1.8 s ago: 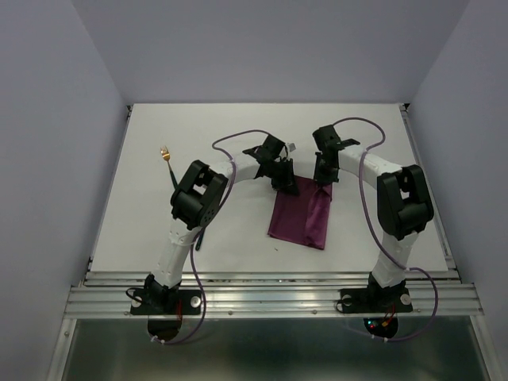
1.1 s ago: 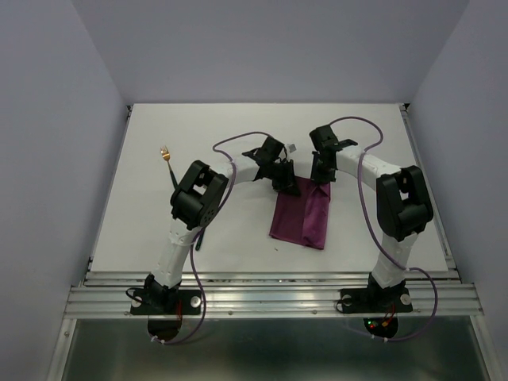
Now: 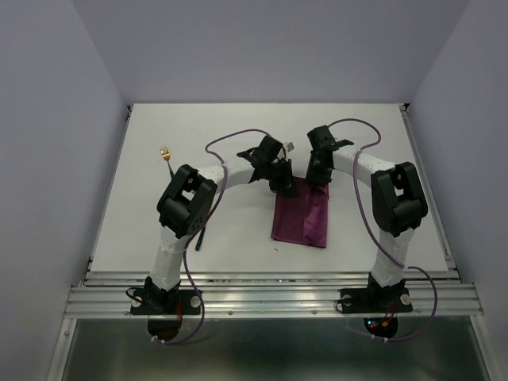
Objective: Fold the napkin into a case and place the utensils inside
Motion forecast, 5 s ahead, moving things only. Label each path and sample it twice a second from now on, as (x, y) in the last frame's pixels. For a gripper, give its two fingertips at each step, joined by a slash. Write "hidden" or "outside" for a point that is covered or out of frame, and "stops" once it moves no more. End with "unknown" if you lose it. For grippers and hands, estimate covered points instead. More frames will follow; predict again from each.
robot's left gripper: (298, 195)/(298, 195) (301, 196)/(301, 196) (304, 192)/(304, 192) (303, 186)/(303, 186) (298, 190)/(298, 190) (293, 188)/(305, 188) (299, 182)/(313, 181) (298, 185)/(312, 183) (299, 184)/(309, 183) (302, 183)/(308, 182) (304, 182)/(304, 182)
robot's right gripper: (310, 182)/(316, 184) (311, 167)/(324, 171) (323, 175)/(326, 176) (333, 182)/(333, 182) (327, 185)/(327, 185) (323, 184)/(323, 184) (322, 182)/(322, 182) (318, 183)/(318, 183) (313, 183)/(313, 183) stops

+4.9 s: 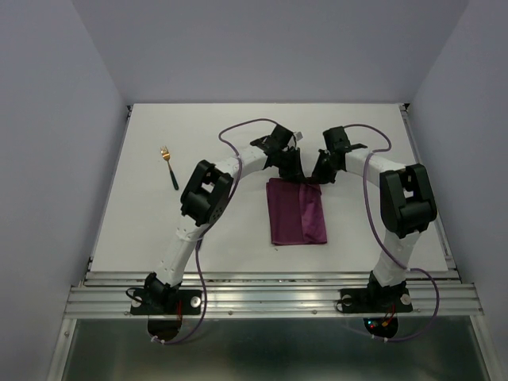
purple napkin: (296, 213) (295, 210) (295, 209) (295, 209) (295, 209) (295, 208) (294, 208) (294, 208) (294, 209) (291, 208) (286, 208)
robot's left gripper: (305, 182)/(305, 182) (302, 180)/(302, 180) (302, 181)/(302, 181) (301, 181)/(301, 181) (299, 180)/(301, 180) (291, 176)/(300, 175) (271, 178)/(283, 177) (258, 189)/(273, 186) (263, 189)/(270, 187) (268, 184)/(268, 184) (269, 181)/(269, 181)

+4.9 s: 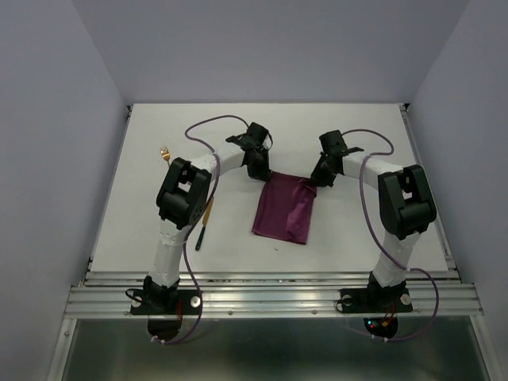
purple napkin: (285, 207) (288, 211) (290, 213) (294, 211) (298, 200) (300, 208) (301, 211) (302, 212) (302, 213) (301, 210) (301, 208)
robot's left gripper: (269, 180)/(269, 180) (280, 182)/(280, 182) (288, 182)/(288, 182) (296, 180)/(296, 180) (301, 172)/(301, 172) (301, 178)/(301, 178) (301, 181)/(301, 181) (302, 181)/(302, 181) (302, 183)/(302, 183) (303, 180)/(303, 180) (307, 181)/(307, 181)
robot's right gripper: (312, 184)/(313, 184) (313, 184)/(313, 184) (312, 185)/(313, 185) (314, 186)/(314, 186) (319, 184)/(319, 184) (329, 180)/(329, 180) (336, 183)/(336, 183) (331, 195)/(332, 195) (327, 193)/(327, 193) (326, 190)/(326, 190) (324, 188)/(324, 188)

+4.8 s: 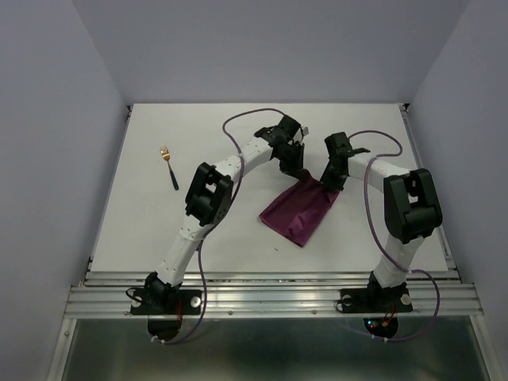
robot's left gripper: (304, 179)/(304, 179) (313, 181)/(313, 181) (314, 175)/(314, 175) (306, 172)/(306, 172) (296, 172)/(296, 172) (302, 176)/(302, 176) (308, 182)/(308, 182) (288, 171)/(306, 175) (281, 164)/(296, 166) (283, 176)/(292, 177) (289, 179)/(289, 179)

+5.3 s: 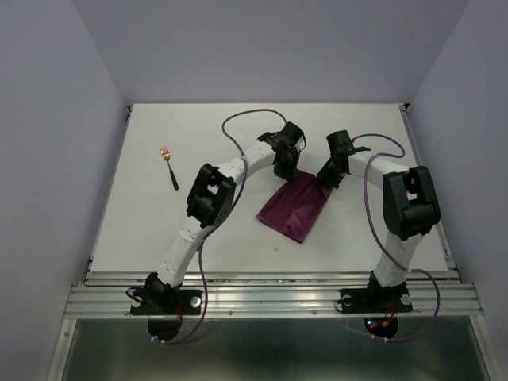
robot's left gripper: (292, 181)/(292, 181) (301, 176)/(301, 176) (299, 174)/(299, 174) (304, 176)/(304, 176) (314, 181)/(314, 181) (317, 185)/(317, 185) (314, 193)/(314, 193) (314, 193)/(314, 193) (314, 192)/(314, 192) (316, 189)/(316, 189) (318, 191)/(318, 191)
robot's right gripper: (320, 185)/(320, 185) (320, 185)/(320, 185) (320, 185)/(320, 185) (320, 184)/(320, 184) (319, 184)/(319, 184) (319, 184)/(319, 184) (324, 183)/(324, 183) (335, 189)/(335, 189) (329, 190)/(329, 190) stops

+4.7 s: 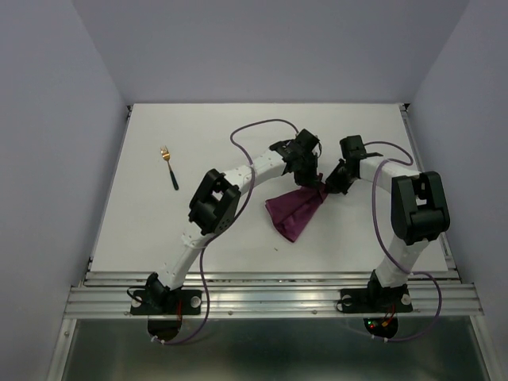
robot's left gripper: (318, 188)/(318, 188) (318, 194)/(318, 194) (319, 194)/(319, 194) (319, 194)/(319, 194) (319, 194)/(319, 194) (319, 194)/(319, 194) (302, 192)/(317, 192) (267, 206)/(285, 203) (284, 212)/(295, 209) (303, 226)/(315, 229) (291, 218)/(305, 223)
robot's right gripper: (326, 191)/(326, 191) (325, 190)/(325, 190) (325, 189)/(326, 190) (323, 179)/(335, 189) (320, 184)/(330, 192) (324, 188)/(324, 188) stops

